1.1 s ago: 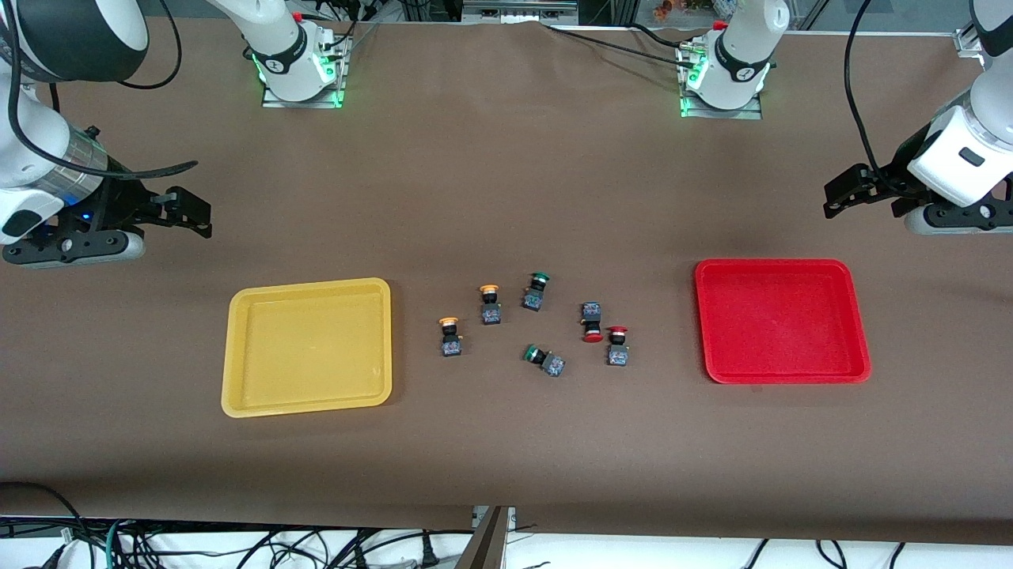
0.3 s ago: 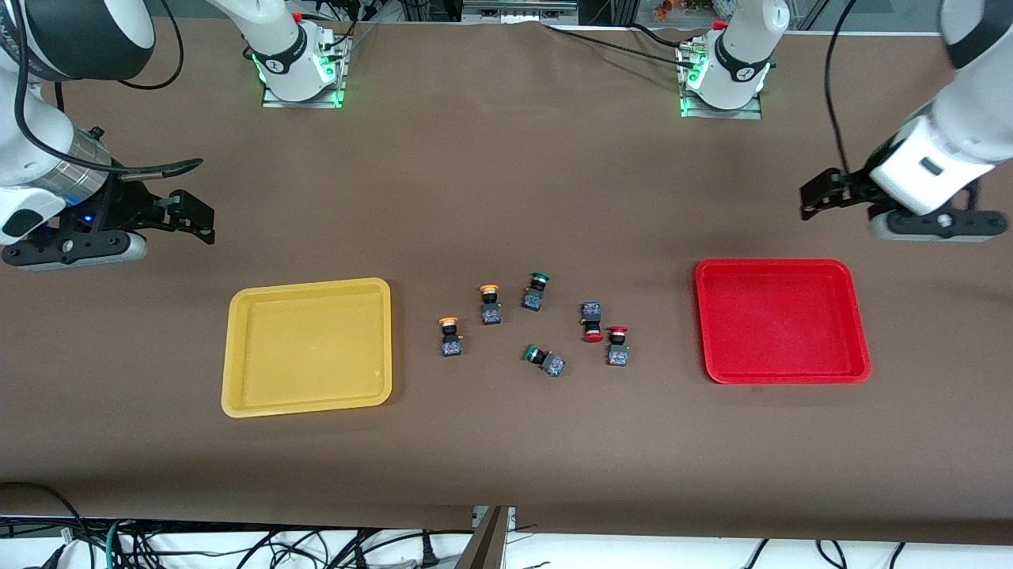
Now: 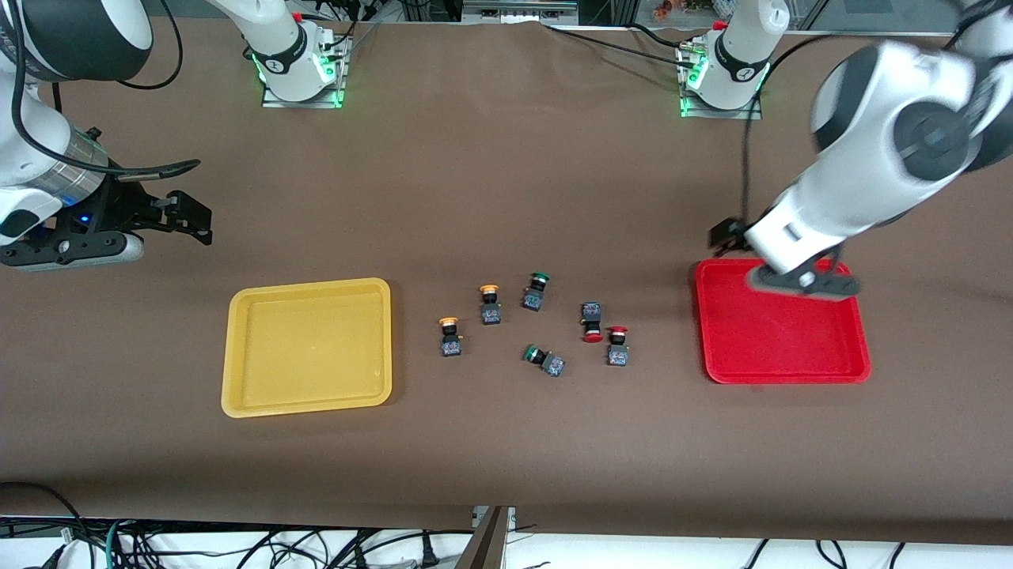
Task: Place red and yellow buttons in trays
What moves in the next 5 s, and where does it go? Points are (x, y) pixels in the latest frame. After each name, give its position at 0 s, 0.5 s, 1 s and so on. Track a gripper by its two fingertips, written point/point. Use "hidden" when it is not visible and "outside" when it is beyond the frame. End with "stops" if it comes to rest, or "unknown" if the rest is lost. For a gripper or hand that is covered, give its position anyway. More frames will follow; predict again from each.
yellow push button: (449, 335) (449, 335) (449, 335) (449, 335) (449, 335) (449, 335) hidden hidden (358, 337) (335, 345) (315, 351)
red push button: (617, 346) hidden hidden hidden hidden hidden hidden hidden hidden (747, 330) (747, 330)
robot's left gripper: (717, 253)/(773, 260) (626, 352)/(673, 354) (593, 376)/(637, 381) (589, 369)/(631, 374) (595, 358)/(628, 361) (600, 356)/(619, 357) (660, 350)/(681, 353) (747, 337)/(767, 343) (714, 331)/(752, 345) (637, 316)/(684, 324) (606, 312)/(651, 318)
robot's right gripper: (144, 247)/(206, 241) (138, 248)/(200, 243) (149, 251)/(210, 245) (232, 273)/(287, 262) (355, 316)/(399, 306) (423, 328)/(464, 322) (442, 343)/(477, 337) (441, 341)/(459, 338) (356, 339)/(376, 333) (319, 351)/(339, 345) (304, 352)/(338, 342)

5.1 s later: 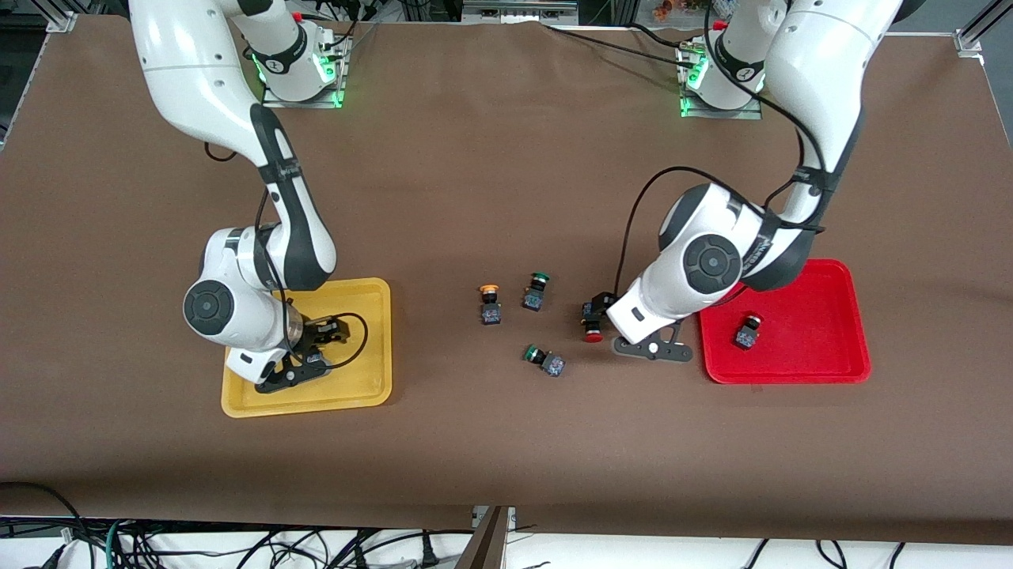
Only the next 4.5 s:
yellow push button: (489, 303) (489, 303) (489, 303) hidden hidden (403, 329) (348, 341) stops
red push button: (590, 322) (590, 322) hidden hidden hidden hidden hidden (793, 315) stops
robot's left gripper: (598, 316)/(643, 323) (583, 338)/(625, 347) (561, 311)/(601, 320) (586, 317)/(603, 320) (653, 271)/(672, 277) (760, 285)/(779, 295) (792, 309)/(809, 320) (800, 288)/(842, 309) (875, 220)/(942, 239) (904, 188)/(977, 199)
robot's right gripper: (310, 348)/(346, 338) (385, 316)/(423, 315) (452, 304)/(488, 310) (475, 304)/(509, 311) (478, 311)/(495, 314) (395, 328)/(413, 326) (332, 340)/(358, 335) (309, 317)/(355, 308) (233, 260)/(287, 248) (189, 216)/(248, 211)

